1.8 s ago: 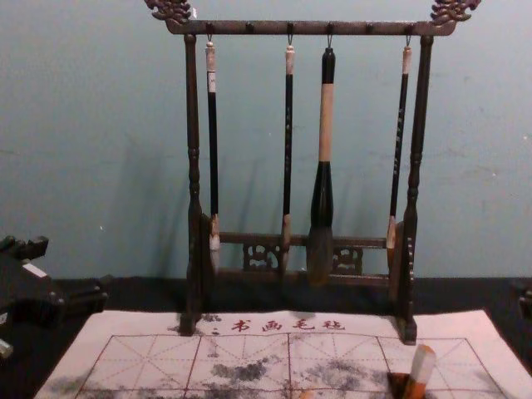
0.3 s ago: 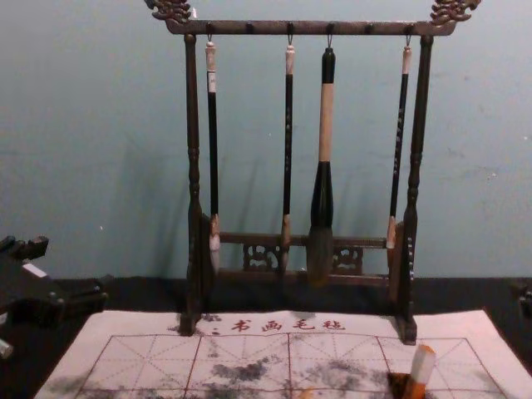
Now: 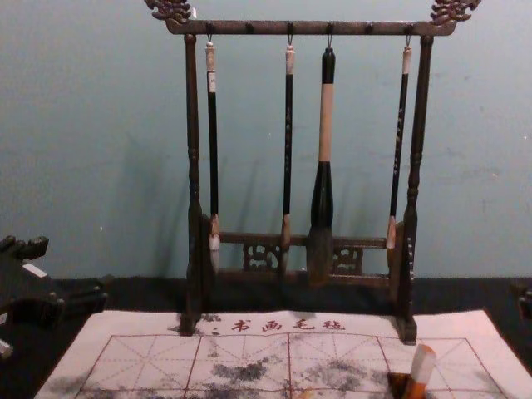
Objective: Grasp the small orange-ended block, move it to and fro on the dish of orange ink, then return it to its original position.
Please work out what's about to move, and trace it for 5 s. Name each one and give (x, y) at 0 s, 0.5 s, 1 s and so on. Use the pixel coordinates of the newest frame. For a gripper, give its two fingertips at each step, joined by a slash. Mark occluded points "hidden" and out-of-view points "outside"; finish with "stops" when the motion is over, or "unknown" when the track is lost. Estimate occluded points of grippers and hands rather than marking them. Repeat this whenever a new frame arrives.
robot's right gripper: (517, 286)/outside (515, 298)/outside (476, 338)/outside (411, 342)/(471, 330) (393, 344)/(456, 339) (389, 348)/(453, 342) (386, 354)/(450, 344) (384, 355)/(448, 345) (392, 353)/(439, 345) (409, 351)/(426, 348) (414, 350)/(424, 348)

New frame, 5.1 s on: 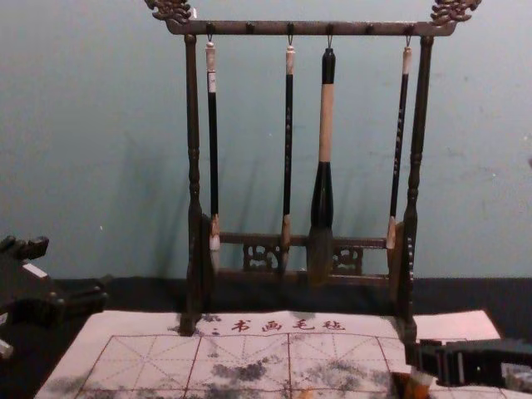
small orange-ended block: (420, 382) (416, 372) (421, 316) (375, 320) (339, 329) (319, 346) (298, 364) (293, 374) (291, 381) (294, 382) (300, 383)
robot's right gripper: (414, 350)/(424, 348) (411, 340)/(422, 339) (419, 277)/(429, 274) (368, 259)/(377, 254) (327, 302)/(334, 295) (295, 328)/(303, 320) (282, 334)/(290, 327) (281, 343)/(289, 336) (278, 352)/(286, 345) (280, 350)/(288, 343) (288, 350)/(295, 343)

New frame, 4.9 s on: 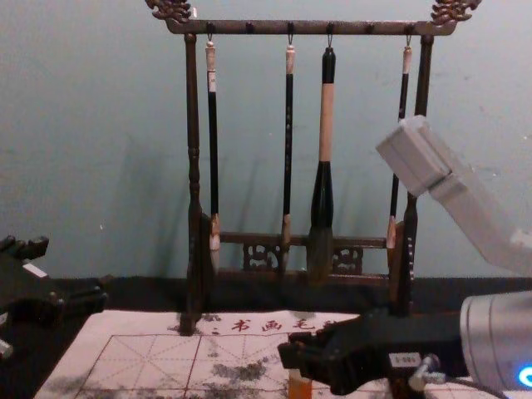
small orange-ended block: (300, 382) (301, 388) (303, 394) (288, 397) (274, 397) (272, 394) (280, 385) (292, 381) (304, 381) (309, 386) (302, 394)
robot's right gripper: (286, 351)/(294, 344) (292, 354)/(300, 347) (289, 363)/(296, 355) (274, 375)/(282, 367) (261, 375)/(269, 367) (255, 361)/(263, 354) (265, 355)/(273, 348) (278, 350)/(286, 344) (290, 347)/(298, 341) (299, 357)/(307, 350) (295, 367)/(303, 359)

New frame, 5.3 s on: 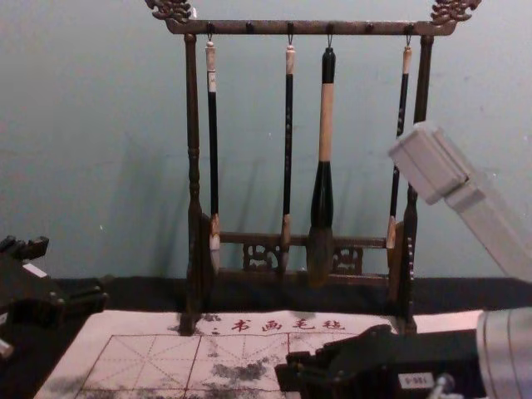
small orange-ended block: (298, 397) (288, 396) (277, 394) (275, 389) (287, 382) (300, 381) (306, 386) (301, 395) (286, 397) (272, 397) (267, 394)
robot's right gripper: (284, 372)/(292, 364) (264, 374)/(272, 366) (253, 365)/(261, 358) (258, 358)/(266, 351) (273, 349)/(281, 343) (284, 349)/(292, 343) (292, 356)/(300, 349) (288, 364)/(295, 357) (271, 372)/(279, 365) (258, 371)/(267, 364) (251, 364)/(259, 357)

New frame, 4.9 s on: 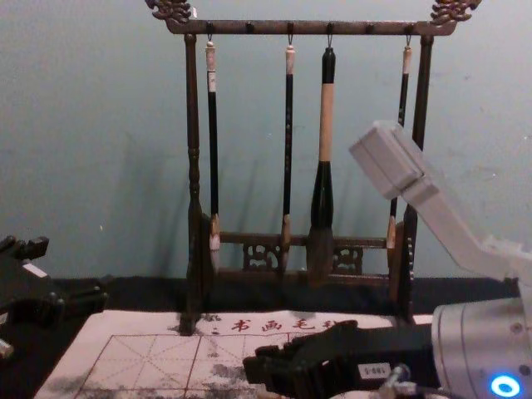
small orange-ended block: (267, 397) (268, 386) (279, 381) (291, 375) (306, 352) (363, 297) (425, 287) (431, 322) (428, 344) (424, 350) (420, 352)
robot's right gripper: (252, 366)/(260, 359) (252, 354)/(260, 348) (260, 349)/(268, 343) (277, 344)/(285, 338) (285, 329)/(294, 323) (348, 247)/(357, 244) (422, 238)/(432, 236) (426, 280)/(436, 277) (421, 303)/(431, 300) (416, 307)/(426, 303) (412, 308)/(422, 305)

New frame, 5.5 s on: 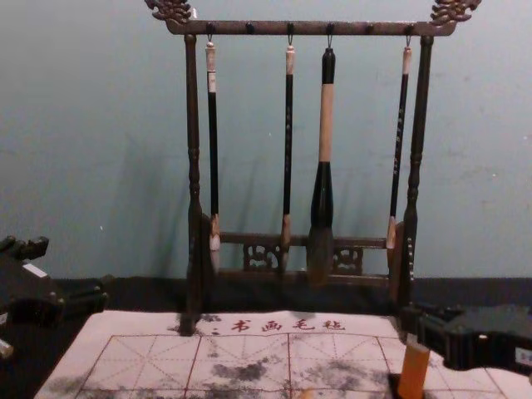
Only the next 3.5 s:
small orange-ended block: (416, 355) (412, 370) (409, 383) (407, 388) (402, 389) stops
robot's right gripper: (409, 314)/(419, 311) (404, 335)/(414, 331) (400, 354)/(410, 349) (398, 355)/(411, 348) (382, 360)/(421, 340) (374, 345)/(434, 317) (454, 304)/(520, 281) (467, 340)/outside

